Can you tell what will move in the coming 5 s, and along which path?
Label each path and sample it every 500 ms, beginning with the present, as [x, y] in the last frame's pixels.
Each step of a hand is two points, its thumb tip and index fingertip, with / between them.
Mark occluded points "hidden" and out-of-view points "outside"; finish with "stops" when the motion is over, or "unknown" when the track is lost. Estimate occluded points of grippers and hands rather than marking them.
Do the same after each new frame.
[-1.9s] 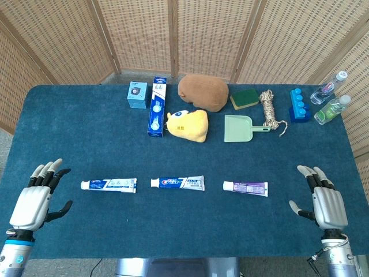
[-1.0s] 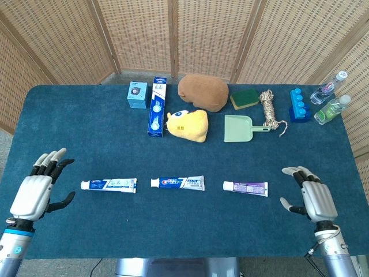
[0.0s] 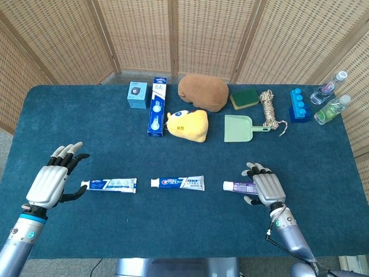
purple toothpaste tube: [246, 188] [246, 188] [245, 188] [240, 187] [238, 184] [241, 184] [240, 185] [229, 193] [219, 197] [214, 198] [213, 197]
left robot hand: [86, 186]/[89, 155] [84, 187]/[87, 156] [80, 187]/[82, 157] [74, 190]/[74, 159] [73, 192]/[73, 160] [83, 191]/[86, 160] [100, 190]/[107, 161] [134, 193]/[146, 167] [165, 197]/[179, 174] [180, 196]/[194, 177] [183, 193]/[197, 177]
right robot hand: [245, 197]/[243, 174] [249, 197]/[248, 178] [250, 196]/[250, 180] [245, 193]/[245, 180] [241, 191]/[243, 179] [243, 190]/[246, 179] [243, 192]/[246, 181] [234, 199]/[236, 186] [224, 203]/[226, 190] [219, 204]/[220, 191] [218, 203]/[219, 191]

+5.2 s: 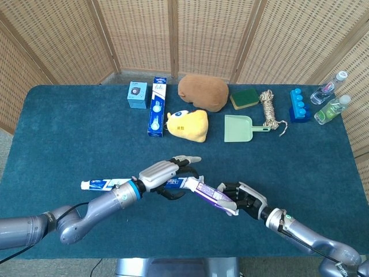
purple toothpaste tube: [213, 196] [212, 200] [210, 202] [211, 203] [211, 204] [212, 205] [212, 207] [212, 210] [212, 214] [210, 218] [208, 220]
left robot hand: [184, 193]/[198, 177] [185, 192]/[198, 178] [188, 191]/[202, 178] [186, 193]/[200, 180] [187, 194]/[201, 181] [188, 194]/[202, 183] [189, 192]/[202, 184] [189, 192]/[201, 185] [190, 189]/[202, 185] [190, 188]/[202, 185] [188, 186]/[202, 182]
right robot hand: [218, 202]/[219, 190] [217, 206]/[217, 194] [216, 208]/[216, 196] [216, 209]/[216, 197] [216, 210]/[216, 198] [217, 211]/[217, 199] [216, 213]/[216, 200] [215, 217]/[216, 203] [213, 223]/[214, 207] [211, 228]/[211, 211] [209, 228]/[210, 212]

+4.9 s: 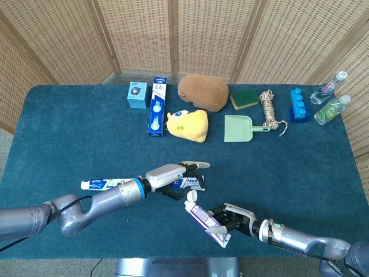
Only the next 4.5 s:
purple toothpaste tube: [207, 221] [211, 215] [233, 191] [250, 179] [264, 176] [268, 177] [270, 180] stops
left robot hand: [190, 188]/[203, 187] [182, 180]/[198, 163] [134, 162]/[146, 142] [93, 166]/[102, 143] [71, 171]/[78, 148] [67, 175]/[74, 152] [62, 183]/[68, 160] [59, 198]/[64, 175] [59, 204]/[64, 182] [61, 205]/[65, 182]
right robot hand: [208, 230]/[209, 213] [212, 223]/[213, 207] [230, 199]/[236, 184] [249, 186]/[255, 173] [265, 180]/[270, 169] [276, 169]/[278, 159] [280, 172]/[283, 158] [282, 182]/[283, 167] [286, 192]/[286, 178] [287, 193]/[287, 179]

